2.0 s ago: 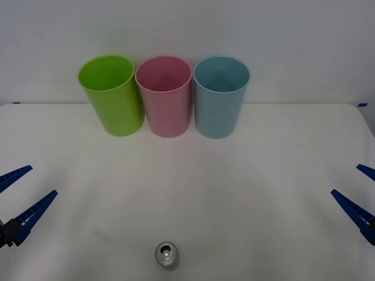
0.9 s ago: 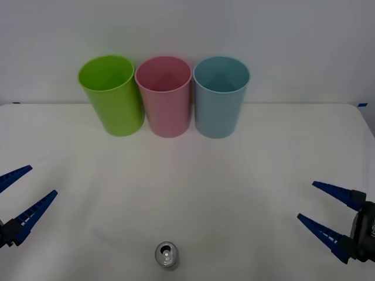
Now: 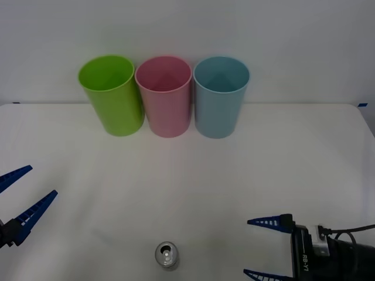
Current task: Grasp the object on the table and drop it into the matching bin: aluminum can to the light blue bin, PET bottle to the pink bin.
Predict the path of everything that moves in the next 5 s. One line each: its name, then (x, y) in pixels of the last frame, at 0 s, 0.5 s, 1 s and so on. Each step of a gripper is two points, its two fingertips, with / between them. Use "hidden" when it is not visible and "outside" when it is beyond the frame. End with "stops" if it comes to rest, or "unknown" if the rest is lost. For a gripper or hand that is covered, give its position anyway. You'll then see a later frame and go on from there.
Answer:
aluminum soda can: (167, 256) (167, 256) (167, 256) (167, 256) (167, 256) (167, 256) (167, 255) (170, 247) (176, 229) (198, 193) (231, 144)
robot's right gripper: (246, 268)/(250, 223) outside/(221, 235) outside/(194, 236) outside/(176, 236) (158, 280)/(165, 234) (153, 276)/(161, 231) (154, 267)/(159, 241) (155, 255)/(155, 252) (159, 235)/(159, 232) (184, 194)/(186, 192) (217, 138)/(219, 136)

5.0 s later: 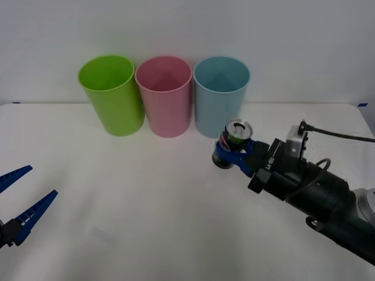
aluminum soda can: (231, 144) (247, 93) (247, 55) (237, 40) (231, 38) (226, 37) hidden hidden hidden hidden hidden
robot's right gripper: (217, 138)/(219, 136) (234, 84)/(236, 83) (235, 46)/(237, 45) (226, 33)/(228, 32) (218, 31)/(220, 30) (213, 33)/(224, 29) (205, 42)/(235, 29) (217, 64)/(247, 46) (228, 100)/(255, 77) (244, 151)/(266, 121) (268, 196)/(286, 159)

